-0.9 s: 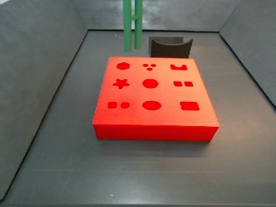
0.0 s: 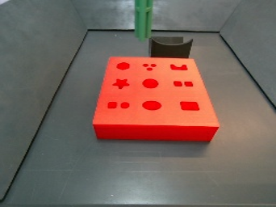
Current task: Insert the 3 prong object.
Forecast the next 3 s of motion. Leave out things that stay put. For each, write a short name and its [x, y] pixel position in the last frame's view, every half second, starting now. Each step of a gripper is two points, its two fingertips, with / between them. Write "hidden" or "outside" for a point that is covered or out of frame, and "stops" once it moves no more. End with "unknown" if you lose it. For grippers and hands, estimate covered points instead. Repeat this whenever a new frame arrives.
green three-prong peg: [144, 7] [152, 12] [160, 17] [161, 22] [158, 26] [155, 30] [154, 36]
robot gripper: outside outside outside outside outside [148, 19]/[166, 15] [148, 25]/[165, 21]

